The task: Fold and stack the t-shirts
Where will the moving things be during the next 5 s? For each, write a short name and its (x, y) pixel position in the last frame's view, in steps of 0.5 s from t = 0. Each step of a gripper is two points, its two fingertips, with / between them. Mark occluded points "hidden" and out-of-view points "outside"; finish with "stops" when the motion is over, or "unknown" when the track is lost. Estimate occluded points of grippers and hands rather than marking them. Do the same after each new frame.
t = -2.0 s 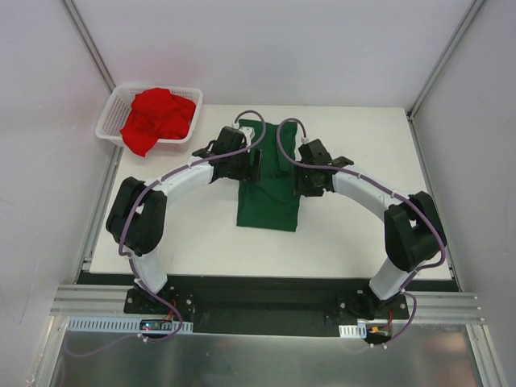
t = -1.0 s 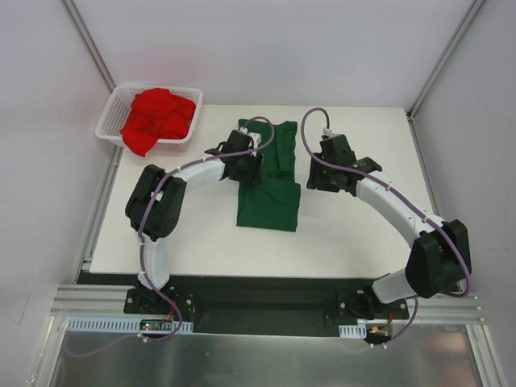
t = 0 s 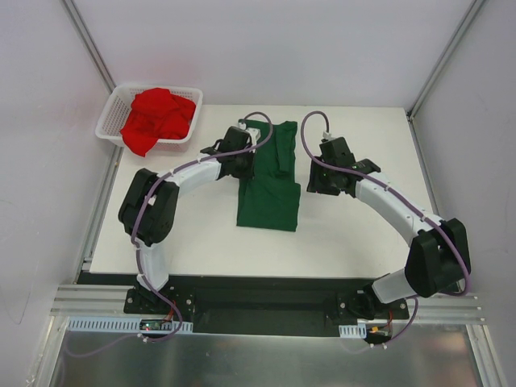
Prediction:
robot's left gripper: (253, 176)/(253, 176) (246, 174)/(247, 174) (244, 174)/(245, 174) (244, 174)/(245, 174) (244, 175)/(244, 175) (244, 175)/(244, 175) (243, 176)/(243, 176) (243, 176)/(243, 176) (243, 176)/(243, 176) (238, 174)/(238, 174) (228, 173)/(248, 175)
robot's right gripper: (309, 189)/(320, 190) (307, 190)/(318, 192) (305, 191)/(316, 192) (293, 170)/(302, 173) (281, 166)/(288, 170) (279, 156)/(279, 156) (281, 164)/(281, 164) (286, 170)/(286, 170) stops

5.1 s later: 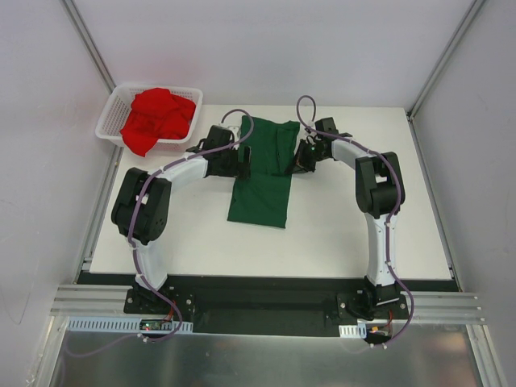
robot's left gripper: (226, 173)/(250, 175) (220, 164)/(245, 167) (217, 195)/(241, 196) (226, 212)/(250, 215) (227, 213)/(251, 216) (227, 213)/(251, 217) (225, 215)/(249, 219) stops
robot's right gripper: (287, 172)/(287, 172) (290, 173)/(290, 174) (295, 176)/(301, 178) (295, 207)/(301, 209) (291, 211)/(299, 214) (293, 208)/(306, 213) (296, 208)/(313, 213) (293, 204)/(312, 209) (292, 206)/(312, 211) (294, 207)/(314, 212) (301, 211)/(319, 217)

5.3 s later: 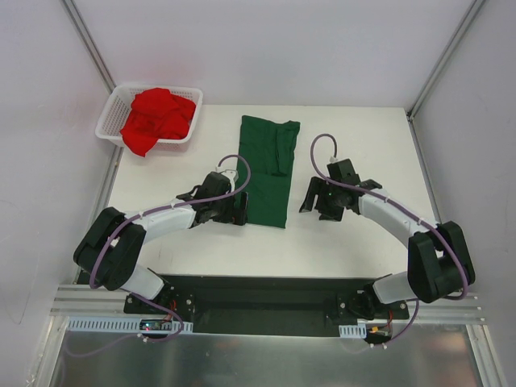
robot's right gripper: (301, 210)/(319, 217) (299, 215)/(317, 222) (299, 215)/(317, 222) (299, 215)/(316, 222) (297, 209)/(314, 217) (298, 209)/(315, 217) (298, 209)/(315, 217) (287, 216)/(304, 223) (276, 210)/(291, 217) (274, 213)/(288, 219) (276, 219)/(285, 223)

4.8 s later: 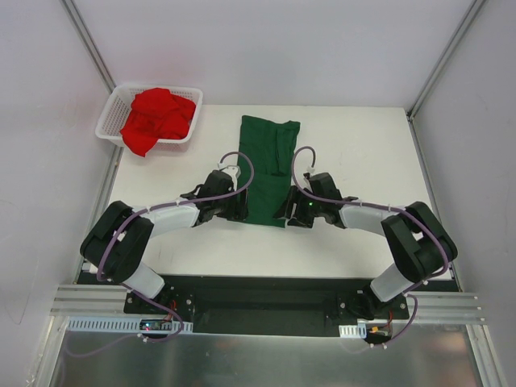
robot's left gripper: (229, 210)/(247, 214) (231, 210)/(246, 213) (232, 211)/(245, 214) (238, 215)/(238, 215) (239, 224)/(240, 224) (241, 242)/(242, 242) (242, 232)/(243, 232) (243, 222)/(244, 222) (239, 193)/(240, 193) (240, 185)/(240, 185) (237, 171)/(238, 171)
robot's right gripper: (274, 217)/(287, 223) (276, 219)/(284, 223) (275, 218)/(281, 221) (278, 221)/(279, 221) (283, 229)/(283, 229) (289, 241)/(289, 241) (294, 231)/(294, 231) (290, 218)/(290, 218) (287, 194)/(287, 194) (285, 183)/(285, 183) (283, 171)/(283, 171)

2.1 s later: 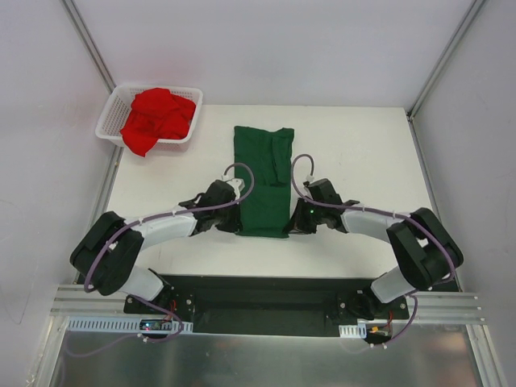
green t-shirt: (264, 182) (263, 180) (263, 178) (262, 175) (262, 173) (261, 171) (261, 169) (260, 166) (260, 164) (259, 162) (259, 160)
robot's left gripper: (240, 227)/(240, 227) (242, 244)/(242, 244) (242, 228)/(243, 228) (243, 219)/(243, 220) (239, 191)/(240, 191) (240, 184)/(241, 184) (236, 169)/(237, 169) (236, 166)/(236, 166) (237, 160)/(238, 160) (236, 153)/(237, 153) (236, 132)/(236, 132)
robot's right gripper: (284, 230)/(284, 230) (290, 242)/(290, 242) (294, 228)/(294, 228) (290, 215)/(290, 215) (286, 192)/(286, 192) (285, 182)/(285, 182) (283, 170)/(283, 170) (282, 168)/(282, 168) (283, 159)/(283, 159) (284, 153)/(284, 153) (283, 133)/(283, 133)

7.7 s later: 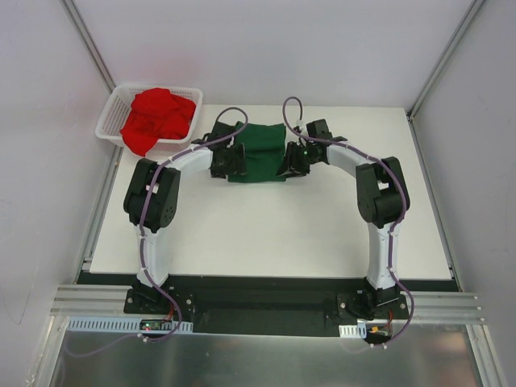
green t-shirt: (258, 153) (260, 167) (262, 181) (261, 195) (261, 204) stops
robot's left gripper: (227, 176)/(245, 174) (239, 178)/(239, 177) (243, 207)/(243, 207) (220, 227)/(245, 226) (219, 205)/(246, 205) (221, 197)/(248, 199) (222, 199)/(248, 201) (232, 191)/(244, 192) (232, 189)/(247, 191) (239, 197)/(239, 197) (239, 195)/(240, 195)
robot's right gripper: (278, 175)/(283, 176) (280, 182)/(280, 182) (281, 210)/(281, 210) (289, 222)/(299, 222) (287, 207)/(302, 206) (282, 191)/(295, 192) (280, 189)/(293, 190) (277, 182)/(289, 183) (274, 183)/(286, 185) (277, 185)/(279, 185) (279, 185)/(279, 185)

